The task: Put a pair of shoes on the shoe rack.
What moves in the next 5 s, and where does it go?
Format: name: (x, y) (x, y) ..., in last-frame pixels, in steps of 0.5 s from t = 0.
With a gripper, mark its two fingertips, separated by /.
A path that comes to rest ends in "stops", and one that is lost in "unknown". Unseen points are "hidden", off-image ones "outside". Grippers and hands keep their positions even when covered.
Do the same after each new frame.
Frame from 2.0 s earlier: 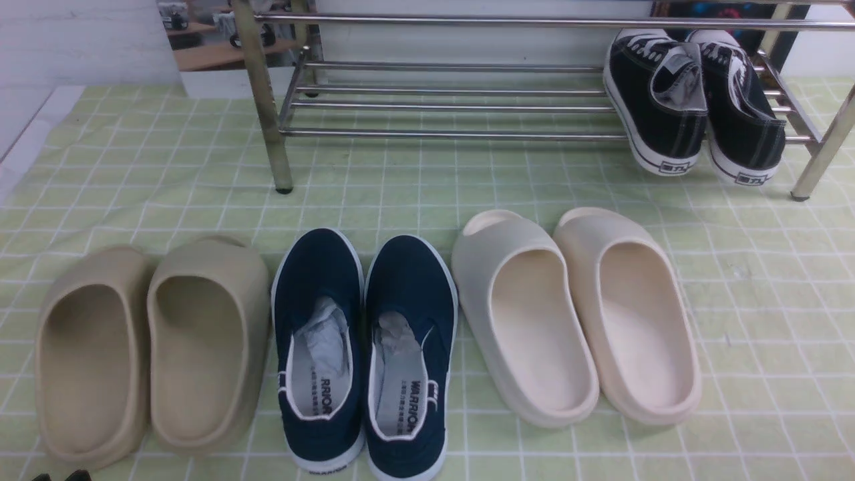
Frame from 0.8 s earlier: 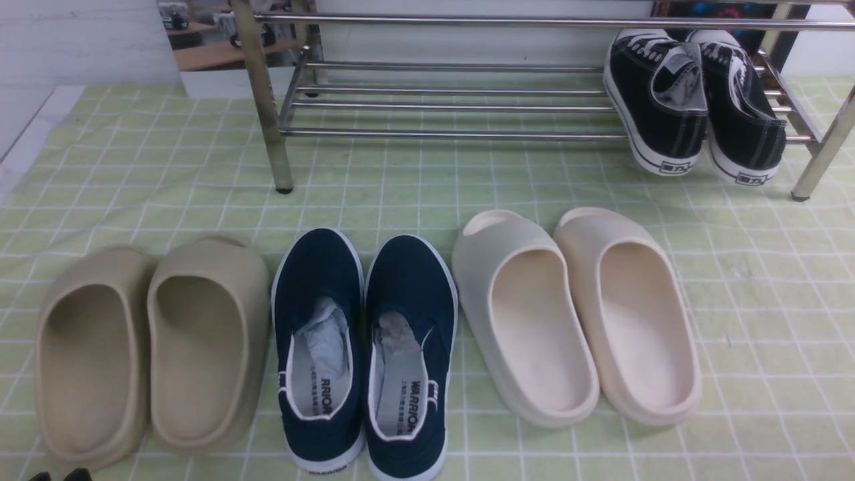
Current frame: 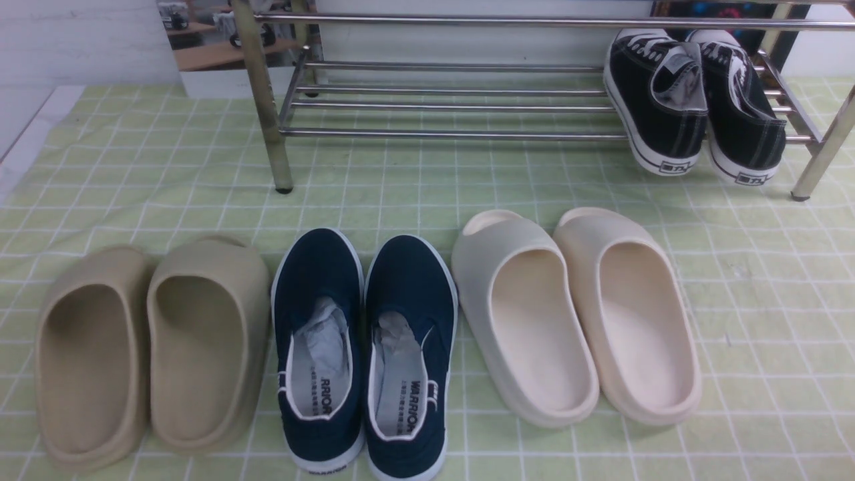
navy slip-on shoe: (318, 350) (318, 350) (318, 350) (322, 339) (353, 257) (383, 174) (394, 123) (397, 98) stops
robot's left gripper: outside outside (216, 370)/(216, 370) (265, 392)/(302, 383) (297, 366)/(300, 365) (340, 188)/(343, 188) (387, 125)/(389, 125) (362, 89)/(392, 81) (358, 98)/(372, 98) (390, 383)/(391, 383) (375, 396)/(404, 395)

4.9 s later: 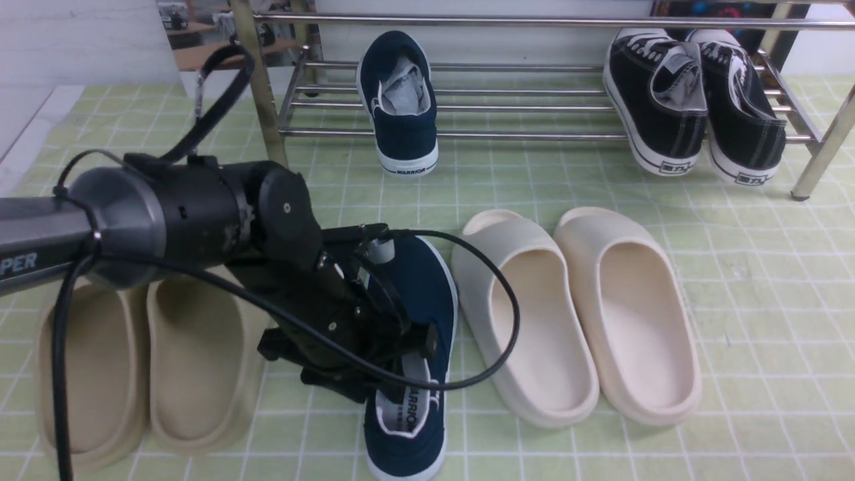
navy slip-on shoe: (409, 358) (393, 307) (490, 178) (482, 116) (470, 114) (471, 116) (472, 117) (472, 108) (471, 100) stops
robot's left gripper: (374, 397)/(409, 395) (365, 337)/(366, 337) (475, 197)/(475, 197) (480, 139)/(481, 139) (452, 109)/(467, 106) (469, 81)/(496, 77) (468, 201)/(468, 201) (502, 178)/(502, 178) (494, 154)/(494, 154) (443, 155)/(443, 155) (428, 132)/(428, 132)

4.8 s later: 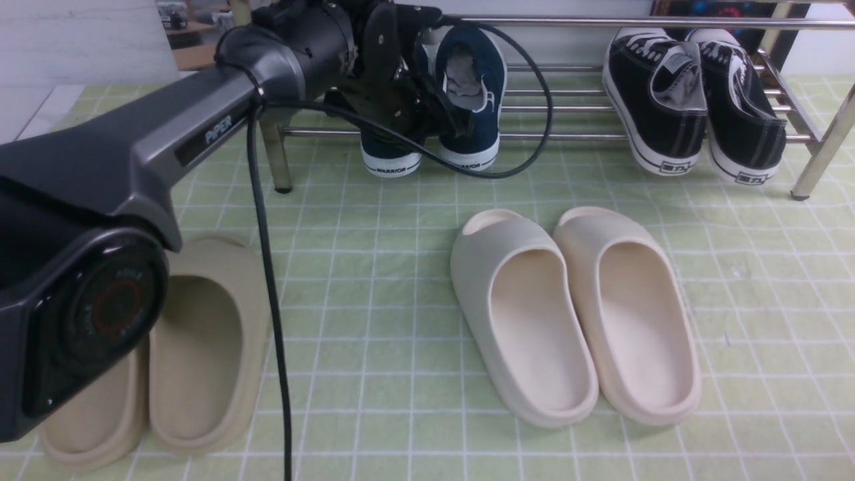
robot's left gripper: (431, 141)/(431, 141) (393, 129)/(393, 129) (365, 153)/(365, 153) (420, 161)/(420, 161) (410, 149)/(410, 149) (325, 124)/(325, 124) (216, 326)/(216, 326) (172, 396)/(172, 396) outside stops

